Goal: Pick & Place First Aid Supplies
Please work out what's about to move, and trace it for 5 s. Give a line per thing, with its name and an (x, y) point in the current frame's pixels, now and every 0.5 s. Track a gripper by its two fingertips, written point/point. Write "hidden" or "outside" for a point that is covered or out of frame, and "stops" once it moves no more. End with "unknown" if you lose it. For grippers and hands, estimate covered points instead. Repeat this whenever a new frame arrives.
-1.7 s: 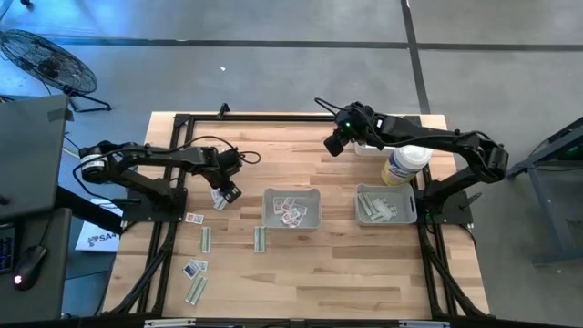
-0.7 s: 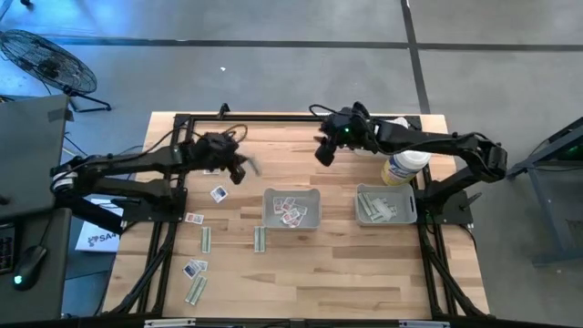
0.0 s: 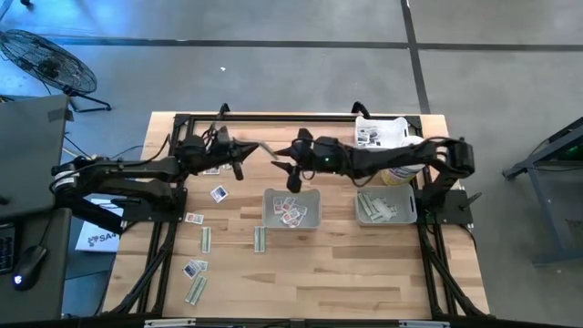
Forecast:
green wrapped bandage strip: (268, 150) (270, 155) (271, 154) (278, 155) (284, 158) hidden hidden (369, 214) stops
robot's left gripper: (259, 143)/(259, 143) (259, 147)/(259, 147) (260, 147)/(260, 147) (260, 149)/(261, 151) (249, 147)/(251, 155) (246, 145)/(249, 154) (244, 143)/(248, 151) (244, 142)/(247, 150) (227, 152)/(233, 158) (229, 163)/(235, 167) (230, 163)/(236, 168)
robot's right gripper: (273, 162)/(275, 154) (266, 154)/(269, 146) (268, 155)/(271, 148) (270, 157)/(270, 157) (307, 163)/(307, 163) (385, 188)/(385, 188) (375, 211)/(375, 210) (371, 194)/(374, 190) (330, 151)/(332, 147) (318, 148)/(320, 144) (317, 148)/(320, 144)

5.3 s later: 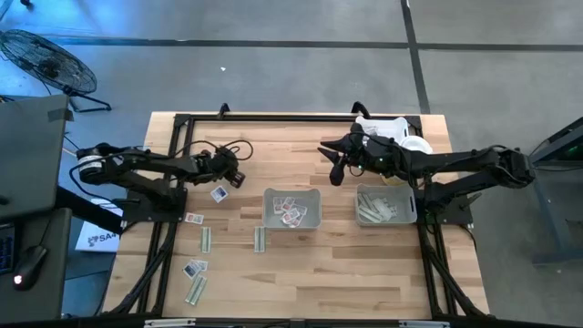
green wrapped bandage strip: hidden hidden hidden hidden (275, 176) (277, 177) hidden hidden hidden (378, 204) (378, 204)
robot's left gripper: (228, 162)/(234, 167) (223, 162)/(224, 162) (232, 157)/(232, 157) (270, 163)/(270, 163) (273, 175)/(273, 175) (273, 175)/(273, 175) (265, 165)/(267, 173) (261, 168)/(262, 177) (258, 170)/(259, 179) (252, 188)/(252, 197) (247, 214)/(247, 224)
robot's right gripper: (317, 148)/(320, 144) (318, 150)/(320, 146) (318, 155)/(320, 151) (299, 175)/(300, 167) (279, 180)/(278, 170) (278, 173)/(278, 172) (310, 178)/(310, 178) (383, 200)/(383, 200) (382, 194)/(384, 191) (353, 176)/(355, 172) (307, 163)/(309, 158)

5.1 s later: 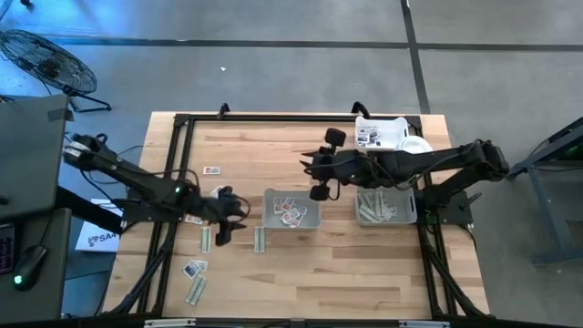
robot's left gripper: (247, 216)/(247, 226) (246, 224)/(247, 235) (246, 226)/(247, 236) (249, 227)/(250, 237) (254, 223)/(257, 232) (258, 224)/(261, 233) (256, 225)/(258, 231) (256, 229)/(256, 230) stops
robot's right gripper: (302, 161)/(304, 155) (287, 171)/(287, 165) (282, 181)/(282, 176) (280, 203)/(279, 191) (285, 224)/(284, 213) (295, 235)/(292, 225) (297, 240)/(294, 231) (299, 248)/(295, 240) (293, 232)/(290, 224) (286, 196)/(287, 189) (286, 197)/(287, 190)

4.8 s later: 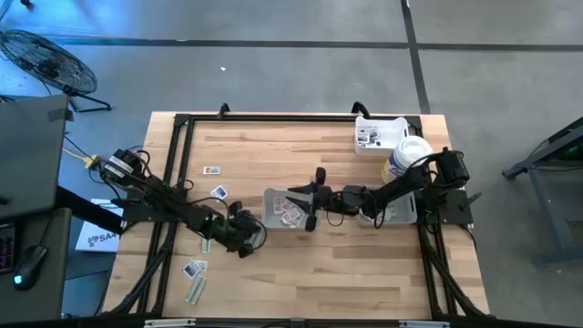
green wrapped bandage strip: (257, 239) (252, 242) (261, 221) (270, 199) (275, 190) (276, 192) hidden hidden hidden hidden (373, 208)
robot's left gripper: (257, 229)/(257, 229) (257, 232)/(257, 232) (260, 212)/(260, 212) (272, 189)/(272, 189) (274, 190)/(274, 190) (276, 194)/(276, 194) (275, 191)/(275, 194) (266, 189)/(268, 199) (262, 183)/(266, 193) (262, 183)/(266, 193) (251, 184)/(255, 193)
robot's right gripper: (286, 197)/(287, 190) (286, 197)/(287, 190) (284, 199)/(285, 192) (277, 205)/(278, 195) (276, 196)/(278, 187) (276, 202)/(277, 192) (278, 198)/(278, 197) (313, 195)/(313, 195) (375, 194)/(375, 194) (375, 210)/(376, 209) (361, 200)/(364, 194)

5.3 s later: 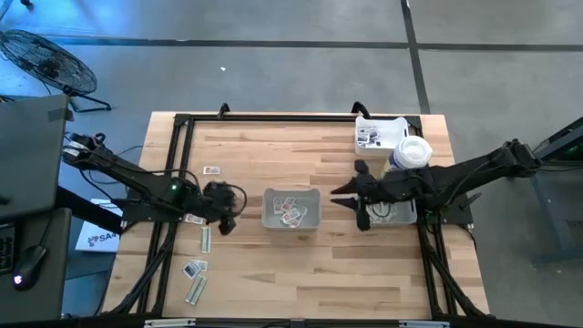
green wrapped bandage strip: (206, 240) (206, 240) (206, 240) (206, 239) hidden hidden (271, 190) (273, 188) hidden hidden (372, 210)
robot's left gripper: (237, 205)/(241, 212) (211, 227)/(214, 234) (208, 222)/(209, 230) (206, 221)/(207, 227) (218, 218)/(218, 218) (244, 193)/(244, 193) (265, 181)/(265, 181) (267, 180)/(267, 180) (264, 185)/(266, 193) (248, 189)/(251, 199) (252, 190)/(254, 199)
robot's right gripper: (331, 200)/(331, 193) (327, 186)/(327, 179) (327, 185)/(327, 179) (327, 186)/(327, 180) (325, 192)/(325, 185) (298, 198)/(300, 187) (273, 191)/(275, 180) (272, 188)/(273, 187) (288, 191)/(288, 191) (372, 198)/(372, 198) (380, 208)/(382, 206)

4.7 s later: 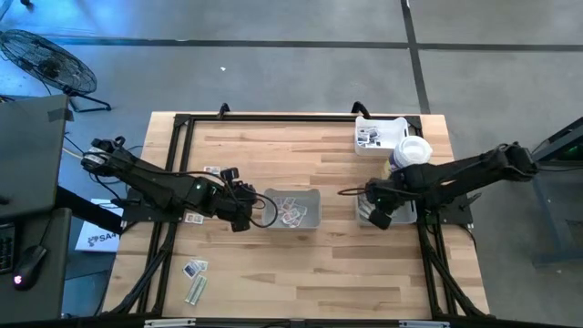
green wrapped bandage strip: (196, 290) (196, 290) (196, 290) hidden (196, 290) (196, 290) (213, 278) (233, 259) (257, 241) (270, 240) (291, 246)
robot's left gripper: (251, 189)/(253, 199) (252, 191)/(254, 201) (226, 238)/(227, 248) (204, 288)/(205, 298) (196, 300)/(194, 311) (196, 299)/(194, 307) (203, 295)/(203, 295) (233, 273)/(233, 273) (254, 252)/(254, 252) (264, 250)/(264, 250) (249, 238)/(249, 244)
robot's right gripper: (378, 208)/(378, 207) (381, 202)/(384, 197) (342, 184)/(345, 175) (321, 182)/(323, 172) (321, 181)/(324, 172) (322, 182)/(324, 173) (320, 190)/(321, 181) (289, 238)/(287, 226) (262, 260)/(258, 248) (262, 244)/(260, 239) (264, 240)/(264, 240)

